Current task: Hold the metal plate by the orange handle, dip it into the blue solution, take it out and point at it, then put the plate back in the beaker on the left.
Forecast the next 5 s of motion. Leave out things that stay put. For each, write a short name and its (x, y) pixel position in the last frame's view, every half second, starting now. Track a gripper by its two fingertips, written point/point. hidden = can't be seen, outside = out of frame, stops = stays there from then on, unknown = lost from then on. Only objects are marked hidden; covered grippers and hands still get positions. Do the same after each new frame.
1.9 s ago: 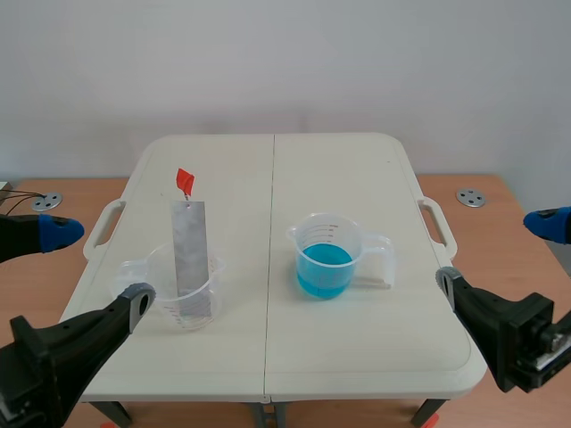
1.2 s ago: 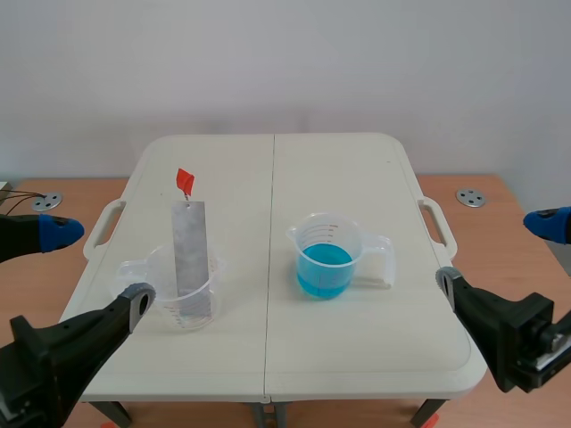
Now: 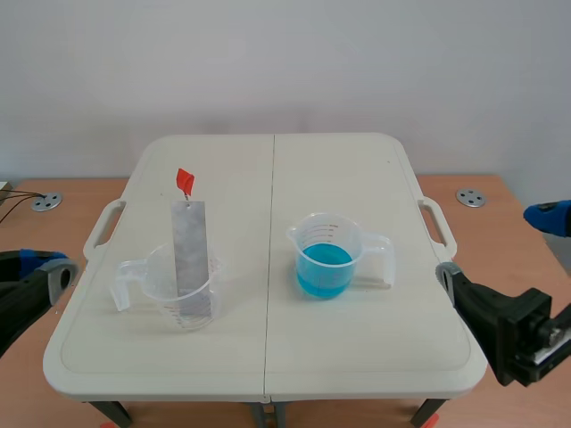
robot's left gripper: (63, 268)/(63, 268) outside outside stops
robot's right gripper: (457, 265)/(541, 217) (394, 235)/(472, 182) (336, 212)/(407, 158) (287, 210)/(351, 164) (239, 213)/(300, 172) (201, 211)/(260, 165) (168, 205)/(227, 158) (160, 204)/(211, 164) (168, 190)/(201, 164) (184, 178)/(187, 176) (161, 184)/(162, 183)

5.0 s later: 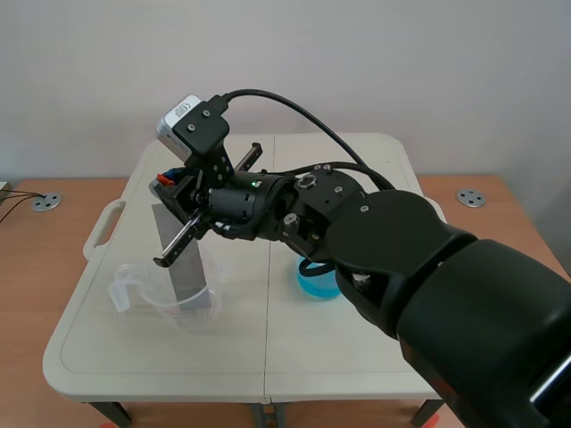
metal plate with orange handle: (181, 251) (175, 251) (164, 227) (159, 210) (164, 160) (220, 130) (300, 127) (332, 118) (341, 115) (343, 116) (346, 116)
robot's left gripper: outside outside outside outside outside outside outside (23, 273)/(23, 273) (134, 201)/(134, 201) (208, 206)/(208, 206) (270, 213)/(270, 213)
robot's right gripper: (161, 184)/(162, 183) (160, 193)/(161, 191) (139, 157)/(140, 156) (124, 136)/(125, 134) (121, 67)/(122, 66) (200, 32)/(201, 30) (302, 25)/(304, 24) (352, 10)/(353, 8) stops

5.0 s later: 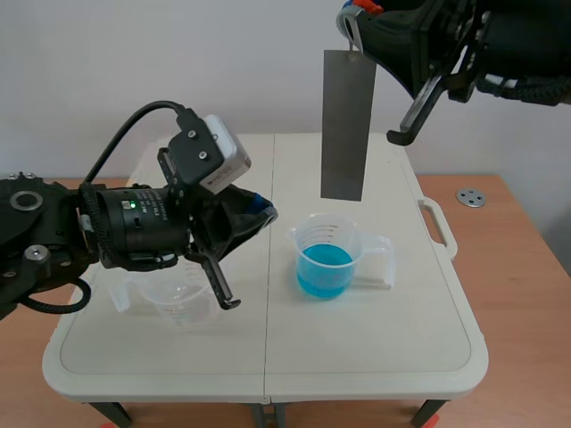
metal plate with orange handle: (346, 116) (344, 117) (344, 117) (344, 116) (345, 118) (350, 131) (345, 151) (331, 182) (326, 211) (324, 230) (328, 231)
robot's left gripper: (270, 213)/(270, 213) (313, 194)/(313, 194) (314, 193)/(314, 193) (284, 194)/(284, 194) (184, 196)/(184, 196) (75, 222)/(75, 222) outside outside stops
robot's right gripper: (353, 13)/(354, 12) (353, 13)/(354, 12) (353, 13)/(354, 12) (353, 12)/(354, 11) (353, 13)/(354, 12) (360, 30)/(361, 29) (352, 67)/(353, 66) (338, 112)/(338, 111) (330, 154)/(331, 153) (331, 176)/(332, 175) (332, 182)/(333, 181)

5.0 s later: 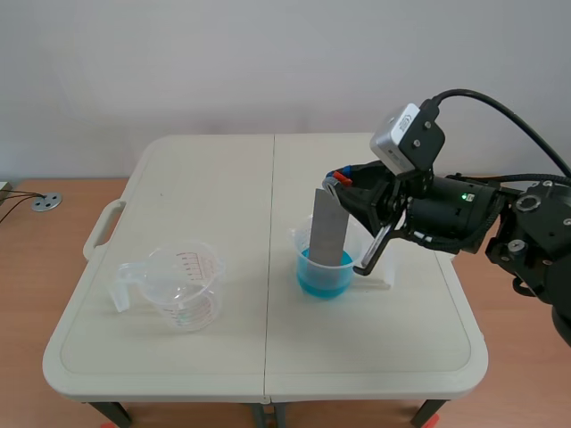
metal plate with orange handle: (328, 231) (327, 231) (325, 231) (325, 231) (325, 231) (324, 231) (324, 231) (323, 213) (324, 187) (332, 149) (337, 127)
robot's left gripper: outside outside outside outside outside outside outside outside outside (25, 215)/(25, 215) (154, 146)/(154, 146)
robot's right gripper: (332, 182)/(333, 181) (332, 182)/(333, 181) (325, 182)/(326, 181) (325, 182)/(326, 181) (325, 182)/(326, 181) (325, 182)/(326, 181) (325, 182)/(326, 181) (323, 165)/(324, 164) (325, 121)/(326, 120) (342, 75)/(343, 73) (352, 28)/(353, 26)

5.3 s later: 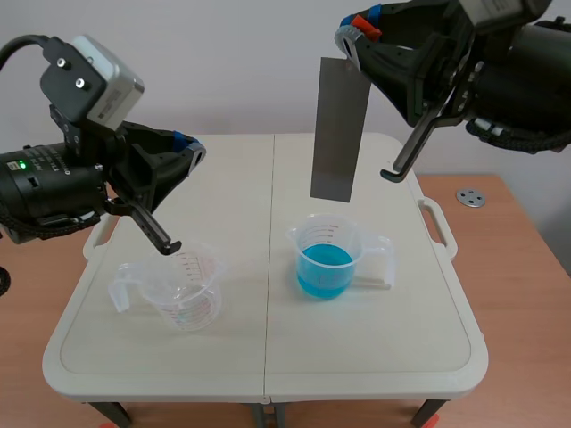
metal plate with orange handle: (339, 122) (338, 123) (338, 123) (340, 123) (341, 123) (342, 123) (338, 123) (298, 115) (236, 104) (192, 120) (176, 155)
robot's left gripper: (197, 152)/(197, 152) (241, 164)/(241, 164) (262, 176)/(262, 176) (269, 183)/(269, 183) (268, 185)/(268, 185) (221, 172)/(221, 172) (105, 178)/(105, 178) outside outside outside outside
robot's right gripper: (352, 28)/(353, 26) (352, 28)/(353, 26) (352, 28)/(353, 26) (352, 28)/(353, 26) (352, 27)/(353, 26) (352, 27)/(354, 25) (352, 27)/(354, 25) (305, 15)/(306, 13) outside (152, 18)/(153, 16) (134, 70)/(135, 69)

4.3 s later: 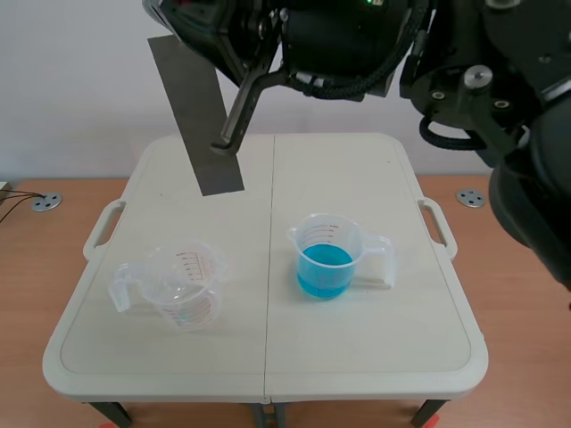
metal plate with orange handle: (198, 106) (182, 141) (166, 175) (165, 210) (172, 250) (177, 267) (181, 262) (184, 258) (186, 255) stops
robot's left gripper: outside outside outside outside outside outside outside outside outside outside/(3, 222) (31, 143)/(94, 200)
robot's right gripper: outside (136, 44)/(137, 42) (122, 102)/(123, 100) (127, 145)/(128, 143) (138, 188)/(139, 187) (152, 205)/(153, 204) (160, 197)/(160, 196) (149, 214)/(178, 168) (160, 174)/(209, 126) (189, 169)/(251, 118) (259, 192)/(330, 141)

